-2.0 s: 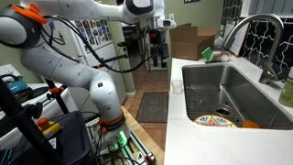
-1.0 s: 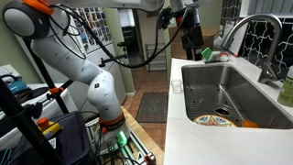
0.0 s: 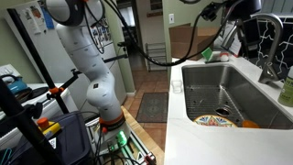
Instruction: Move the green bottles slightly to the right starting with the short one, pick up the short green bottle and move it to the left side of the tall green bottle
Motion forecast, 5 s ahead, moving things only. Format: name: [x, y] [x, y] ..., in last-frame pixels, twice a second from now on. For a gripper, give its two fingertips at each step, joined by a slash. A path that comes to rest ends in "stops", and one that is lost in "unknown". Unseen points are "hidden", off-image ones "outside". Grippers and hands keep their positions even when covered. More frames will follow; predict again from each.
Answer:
gripper: [255, 58]/[248, 53] [280, 57]/[275, 50] [291, 60]/[286, 52] outside outside outside outside outside outside outside outside

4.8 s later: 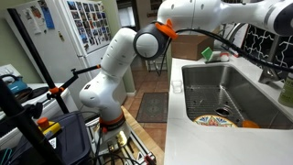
gripper: outside outside outside outside outside outside outside outside outside outside/[289, 68] outside/[288, 70]

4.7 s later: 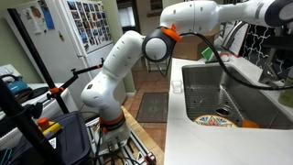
gripper: outside/[288, 69] outside/[290, 72] outside outside outside outside outside outside outside outside outside

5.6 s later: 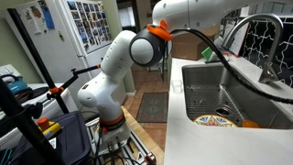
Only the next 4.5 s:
short green bottle: hidden hidden hidden hidden hidden [289, 81] [286, 88] [287, 91] stops

